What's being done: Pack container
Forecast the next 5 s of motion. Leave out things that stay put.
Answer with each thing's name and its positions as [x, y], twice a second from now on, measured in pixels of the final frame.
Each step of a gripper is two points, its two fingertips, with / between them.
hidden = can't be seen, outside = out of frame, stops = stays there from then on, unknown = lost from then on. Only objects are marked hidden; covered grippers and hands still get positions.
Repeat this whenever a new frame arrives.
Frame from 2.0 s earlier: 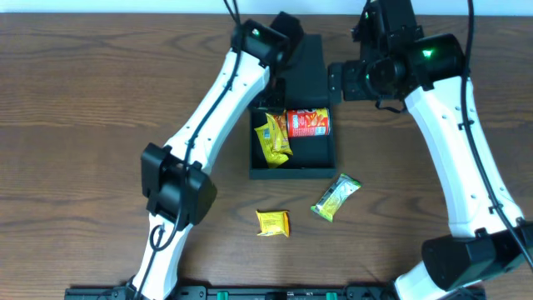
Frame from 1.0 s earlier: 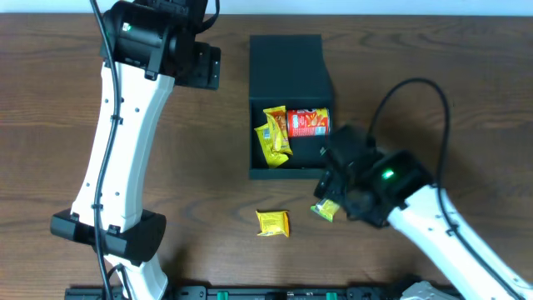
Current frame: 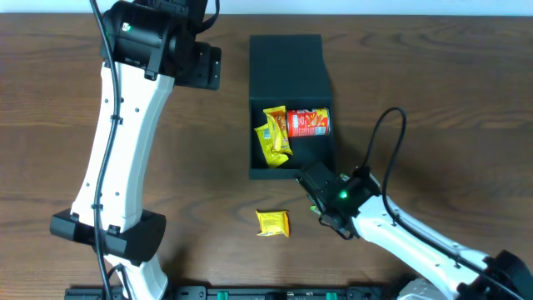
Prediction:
left gripper: [173, 77]/[205, 82] [173, 77]/[205, 82] [173, 77]/[205, 82] [173, 77]/[205, 82] [173, 77]/[205, 82] [175, 79]/[206, 85] [176, 81]/[208, 87] [177, 82]/[208, 88] [171, 81]/[202, 85] [153, 80]/[185, 81] [145, 78]/[177, 78]
right gripper: [321, 190]/[346, 207] [325, 190]/[343, 203] [328, 192]/[340, 201] [325, 179]/[336, 188] [321, 162]/[333, 172] [317, 154]/[329, 163] [303, 150]/[313, 160] [298, 150]/[307, 161] [297, 148]/[306, 159] [297, 148]/[311, 164] [292, 138]/[309, 156]

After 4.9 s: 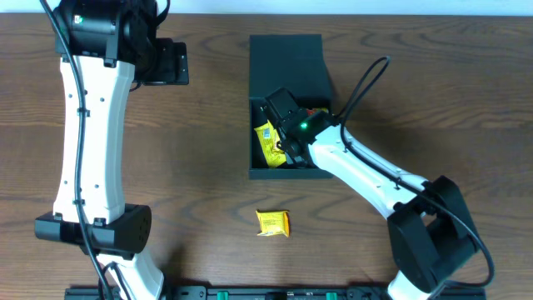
left gripper: [145, 78]/[177, 78] [145, 78]/[177, 78] [146, 77]/[177, 77] [157, 70]/[188, 66] [152, 75]/[183, 72] [156, 83]/[187, 81] [158, 88]/[190, 86] stops
right gripper: [294, 145]/[311, 163] [283, 110]/[303, 127] [272, 75]/[295, 90] [345, 117]/[375, 110] [315, 177]/[340, 160] [300, 219]/[327, 207] [279, 239]/[308, 231] [260, 228]/[290, 224] [259, 225]/[288, 223] stops

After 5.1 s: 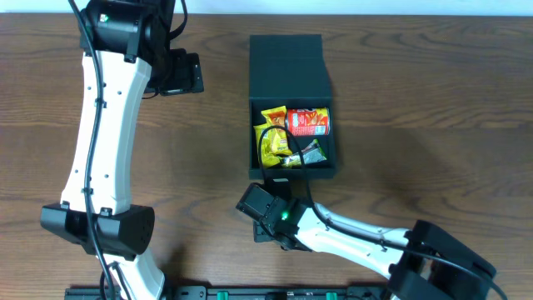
left gripper: [158, 88]/[190, 86] [158, 88]/[190, 86] [158, 88]/[190, 86] [158, 88]/[190, 86] [158, 88]/[190, 86] [159, 88]/[191, 84] [160, 86]/[191, 83] [172, 74]/[195, 68] [191, 69]/[204, 62] [211, 72]/[220, 66] [231, 74]/[236, 70]
right gripper: [261, 224]/[285, 224] [256, 213]/[279, 213] [259, 194]/[282, 194] [281, 172]/[304, 172] [302, 151]/[326, 151] [304, 150]/[327, 150] [305, 143]/[331, 143] [354, 100]/[375, 103] [386, 84]/[398, 90] [363, 82]/[371, 87] [341, 80]/[345, 84]

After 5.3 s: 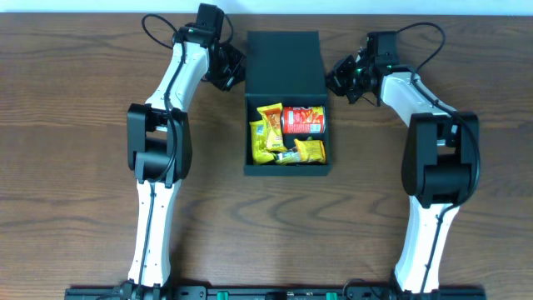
dark box with hinged lid: [286, 105] [293, 93] [299, 90] [298, 125] stops
small red can: [303, 120] [308, 115] [311, 112] hidden hidden hidden hidden hidden hidden hidden hidden
yellow and orange snack bar: [273, 127] [278, 121] [281, 117] [281, 119] hidden hidden hidden hidden hidden hidden hidden
long yellow snack packet: [261, 142] [265, 135] [268, 130] [268, 133] hidden hidden hidden hidden hidden hidden hidden
left gripper: [242, 76]/[245, 73] [253, 64]/[255, 61] [267, 54]/[268, 51] [272, 51]/[272, 48] [233, 54]/[236, 51] [194, 56]/[199, 54] [196, 62]/[201, 60] [208, 68]/[213, 67] [219, 91]/[223, 91] [233, 112]/[237, 111] [248, 121]/[251, 119]
right gripper: [327, 79]/[329, 83] [332, 68]/[334, 71] [333, 60]/[334, 63] [327, 52]/[327, 55] [341, 28]/[342, 31] [355, 5]/[357, 7] [363, 39]/[366, 41] [369, 87]/[373, 88] [374, 123]/[378, 125] [360, 130]/[363, 133] [338, 125]/[340, 129]

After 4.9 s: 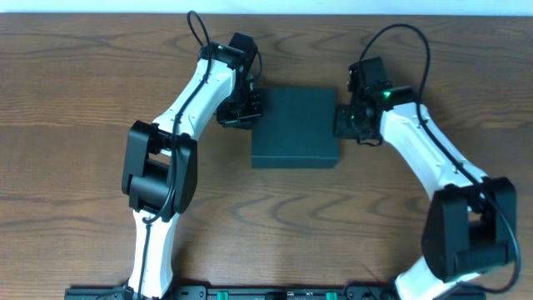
dark box with hinged lid: [295, 127] [293, 123] [297, 112] [298, 103] [296, 105] [284, 118] [275, 124] [273, 128] stops
left gripper: [248, 122]/[252, 120] [247, 118]/[250, 116] [250, 106]/[253, 103] [252, 96]/[256, 94] [250, 100]/[253, 97] [238, 118]/[242, 115] [230, 120]/[233, 118] [228, 121]/[231, 119] [227, 123]/[230, 120] stops
right gripper: [339, 126]/[341, 129] [333, 123]/[335, 127] [336, 110]/[338, 113] [338, 103]/[340, 107] [336, 102]/[338, 106] [325, 110]/[326, 114] [317, 119]/[318, 122] [315, 124]/[316, 128] [314, 126]/[316, 129] [315, 127]/[316, 130] [321, 130]/[323, 133]

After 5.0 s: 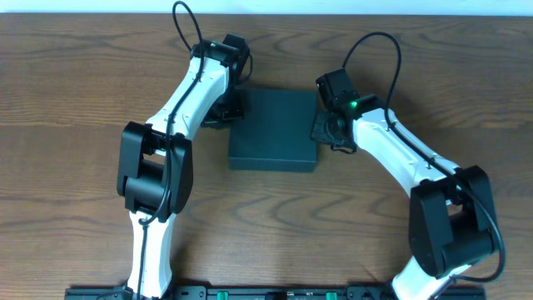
left gripper: [223, 122]/[227, 120] [179, 104]/[185, 103] [120, 153]/[145, 154] [79, 217]/[133, 226] outside [57, 236]/[126, 237] [78, 217]/[138, 217] [112, 184]/[159, 183] [136, 184]/[172, 180] [138, 200]/[173, 195] [136, 199]/[172, 194]
right gripper: [321, 130]/[323, 133] [359, 115]/[365, 118] [392, 161]/[415, 159] [397, 211]/[445, 199] outside [439, 246]/[511, 248] [419, 229]/[485, 231] [386, 202]/[440, 202] [362, 196]/[408, 193] [357, 208]/[402, 204] [358, 209]/[402, 207]

